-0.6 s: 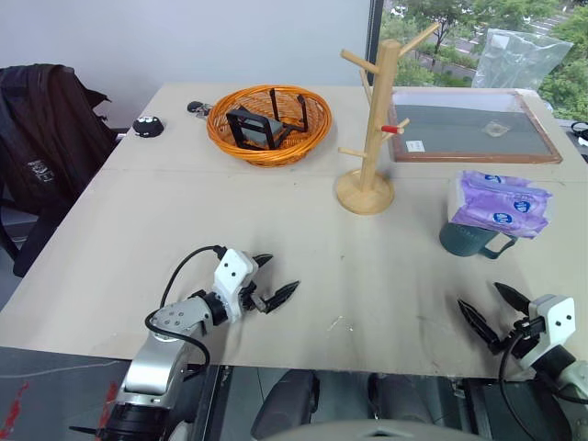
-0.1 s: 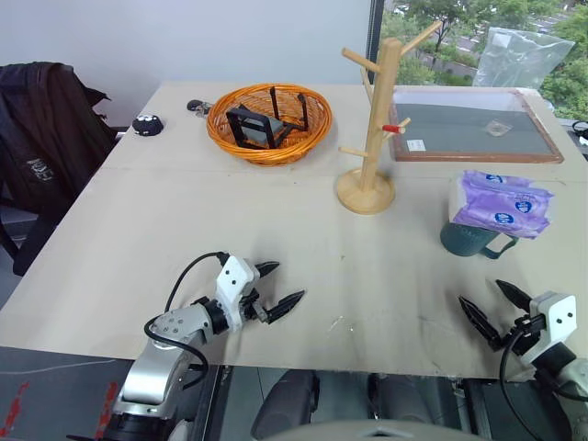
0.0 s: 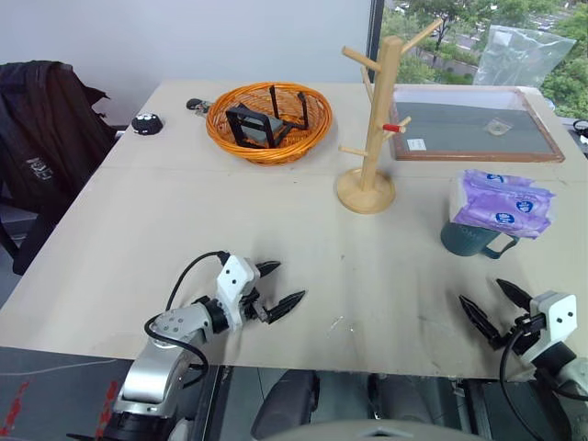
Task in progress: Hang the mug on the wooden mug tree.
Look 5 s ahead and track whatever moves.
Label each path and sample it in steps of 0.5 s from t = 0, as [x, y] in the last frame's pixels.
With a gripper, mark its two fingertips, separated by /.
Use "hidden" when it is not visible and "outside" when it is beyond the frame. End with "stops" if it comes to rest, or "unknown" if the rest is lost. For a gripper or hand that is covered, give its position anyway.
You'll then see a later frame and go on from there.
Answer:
purple tissue pack: [501, 203] [501, 203] [501, 203] [502, 202] [505, 196] [509, 190] [537, 223] [580, 280] [579, 296] stops
left gripper: [281, 263]/[306, 290] [299, 244]/[322, 277] [316, 226]/[338, 264] [330, 211]/[351, 253] [332, 206]/[354, 248] [342, 196]/[363, 243] [366, 203]/[381, 255] [397, 222]/[403, 279] [391, 216]/[401, 268] [387, 203]/[405, 250] [381, 205]/[401, 251]
right gripper: [459, 295]/[496, 278] [473, 259]/[515, 236] [486, 223]/[534, 194] [457, 202]/[506, 170] [447, 204]/[481, 186] [460, 194]/[481, 193] [503, 220]/[521, 220] [572, 266]/[583, 267] [527, 240]/[565, 243] [481, 240]/[527, 243] [503, 240]/[513, 237]

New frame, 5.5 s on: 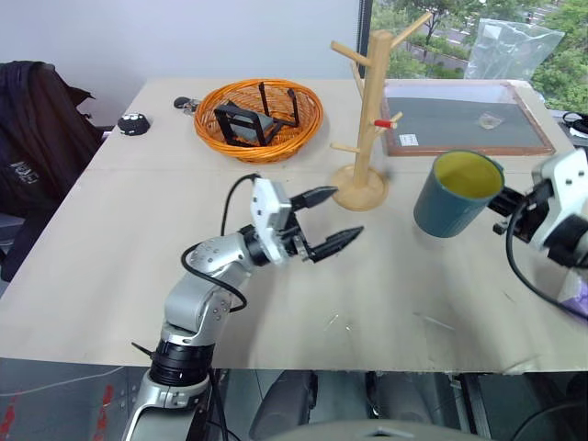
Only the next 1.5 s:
teal mug with yellow interior: [458, 193] [402, 154] [380, 151] [366, 163]
left gripper: [338, 188]/[364, 227] [276, 164]/[309, 196] [293, 169]/[324, 200] [296, 170]/[327, 203]
right gripper: [482, 193]/[490, 185] [426, 143]/[429, 135] [403, 139]/[406, 130] [387, 140]/[414, 97]

